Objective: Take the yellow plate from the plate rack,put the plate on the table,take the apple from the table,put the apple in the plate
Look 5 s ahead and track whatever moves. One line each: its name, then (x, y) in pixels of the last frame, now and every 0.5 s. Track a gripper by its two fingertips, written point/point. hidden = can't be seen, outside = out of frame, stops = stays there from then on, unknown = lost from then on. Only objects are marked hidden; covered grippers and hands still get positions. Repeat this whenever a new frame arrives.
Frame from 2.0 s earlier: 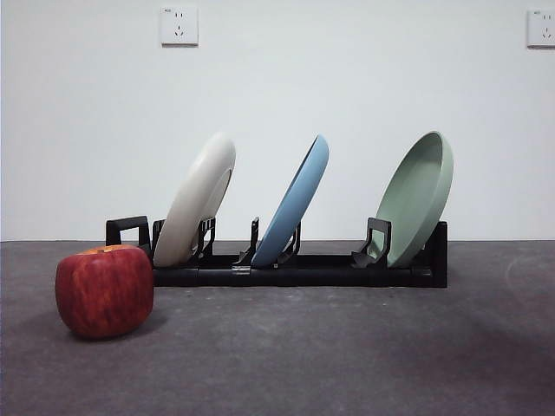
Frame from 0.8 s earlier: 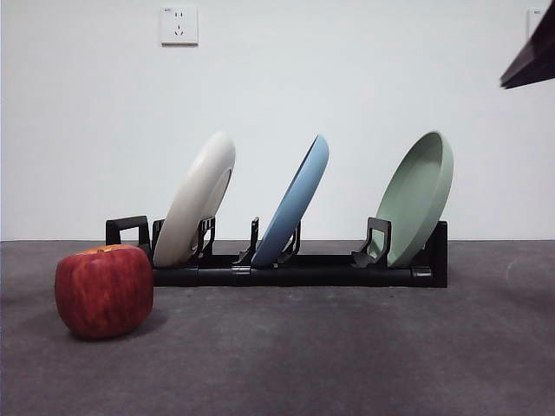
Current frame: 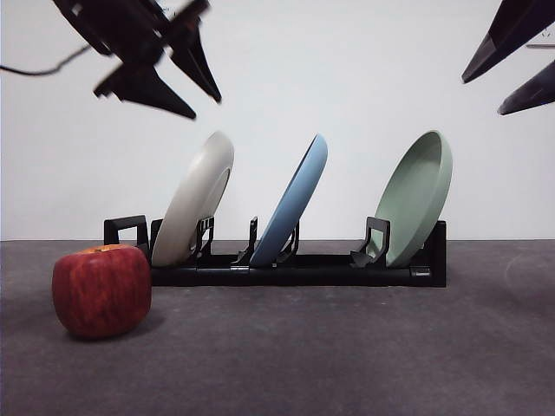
cream plate: (196, 199) (196, 199) (182, 132) (173, 42) (234, 78) (305, 197) (325, 308) (329, 320) stops
left gripper: (194, 117)/(219, 101) (207, 148)/(223, 147) (208, 76)/(218, 81) outside outside (369, 167)/(385, 180) (390, 311)/(412, 333) (383, 275)/(423, 298) (364, 180)/(422, 199) outside outside
right gripper: (463, 82)/(499, 113) (464, 82)/(499, 113) (462, 72)/(496, 102) (456, 22)/(490, 53) outside outside outside outside outside outside (165, 0)/(227, 11)

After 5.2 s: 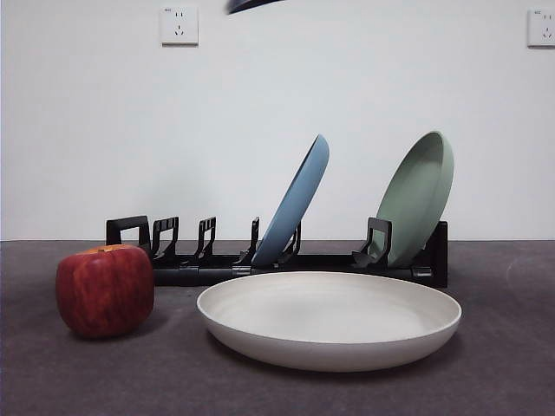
red apple: (105, 291) (105, 291) (104, 292) (118, 210) (230, 143) (360, 89) (342, 260) (339, 285) (343, 289) (338, 288) (337, 288)
right gripper: (165, 0)/(227, 11) (22, 172)/(130, 186) (44, 287)/(141, 266) (64, 219)/(156, 203) (180, 151)/(268, 140) (314, 95)/(398, 88) (296, 268)/(375, 249) (293, 293)/(373, 271) (287, 287)/(379, 269) (302, 172)/(366, 178) (359, 64)/(413, 72)

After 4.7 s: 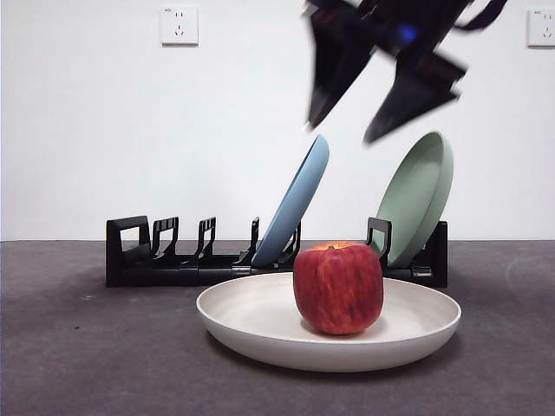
left gripper: outside outside (102, 57)/(104, 52) (55, 96)/(58, 90) (5, 128)/(9, 120) outside outside outside outside outside outside
right gripper: (310, 127)/(366, 142) (380, 35)/(434, 40) (462, 0)/(475, 34) (530, 2)/(509, 114) (553, 16)/(543, 154) (553, 16)/(543, 154) (553, 16)/(543, 154) (553, 16)/(543, 154) (553, 16)/(543, 154) outside outside

